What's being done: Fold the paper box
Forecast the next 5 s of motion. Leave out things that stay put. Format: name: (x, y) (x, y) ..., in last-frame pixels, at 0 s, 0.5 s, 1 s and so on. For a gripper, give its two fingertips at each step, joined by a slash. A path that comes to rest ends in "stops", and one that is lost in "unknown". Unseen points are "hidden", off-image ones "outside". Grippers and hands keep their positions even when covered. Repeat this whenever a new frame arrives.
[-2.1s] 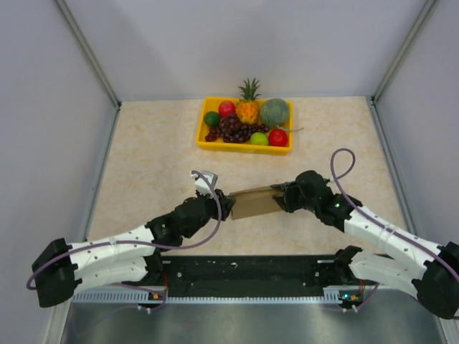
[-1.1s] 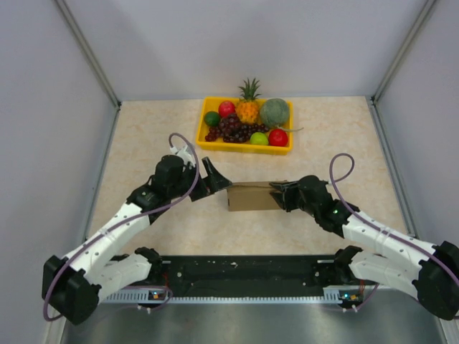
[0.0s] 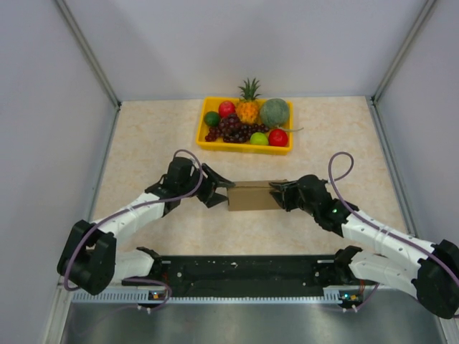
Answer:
robot's left gripper: (227, 197)/(233, 184) (228, 195)/(231, 186) (222, 190)/(230, 183) (218, 186)/(227, 183) (218, 187)/(227, 184) (224, 184)/(226, 183) (213, 191)/(226, 189) (223, 177)/(238, 180) (237, 181)/(246, 186) (245, 186)/(250, 190) (246, 186)/(251, 189)
robot's right gripper: (271, 186)/(272, 193) (271, 186)/(272, 191) (271, 186)/(272, 191) (271, 186)/(272, 190) (271, 185)/(272, 190) (271, 184)/(271, 189) (271, 186)/(272, 190) (272, 187)/(273, 192) (272, 187)/(273, 191) (284, 186)/(293, 198) (292, 178)/(302, 185)

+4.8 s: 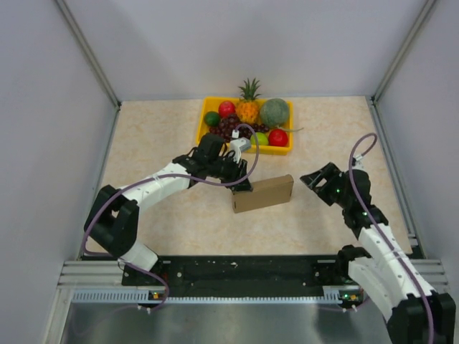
brown paper box: (263, 193) (263, 193) (264, 195) (268, 198) (266, 209) (262, 216) (270, 213) (302, 189) (330, 166) (332, 176) (332, 181)
robot's left gripper: (246, 186)/(251, 189) (246, 186)/(251, 189) (247, 187)/(252, 190) (252, 195)/(257, 199) (244, 211)/(257, 222) (217, 218)/(233, 219) (235, 219)/(244, 215) (276, 189)/(285, 186) (304, 157)/(315, 156) (305, 160)/(318, 165) (268, 168)/(279, 177)
robot's right gripper: (301, 178)/(312, 188) (286, 175)/(292, 179) (289, 178)/(290, 179) (302, 173)/(314, 181) (308, 196)/(324, 207) (287, 200)/(301, 206) (285, 201)/(294, 204) (319, 184)/(328, 190) (342, 148)/(357, 155) (343, 156)/(366, 166) (326, 190)/(342, 209)

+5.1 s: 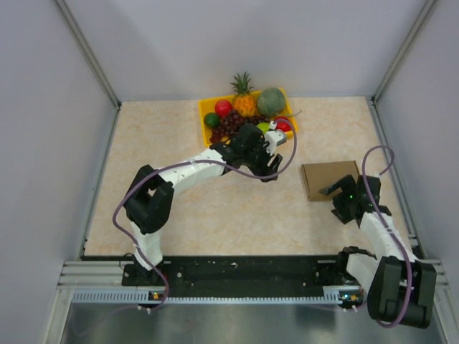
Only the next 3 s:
brown paper box: (331, 181) (335, 164) (343, 144) (350, 138) (352, 138) (359, 134) (357, 133)
robot's left gripper: (266, 166)/(275, 176) (249, 170)/(258, 177) (225, 191)/(233, 198) (220, 197)/(227, 202) (220, 197)/(226, 202) (215, 196)/(221, 201) (213, 194)/(220, 201)
robot's right gripper: (321, 190)/(333, 209) (323, 179)/(326, 191) (324, 150)/(326, 158) (323, 150)/(331, 162) (322, 152)/(326, 157) (327, 128)/(332, 132) (320, 124)/(329, 129)

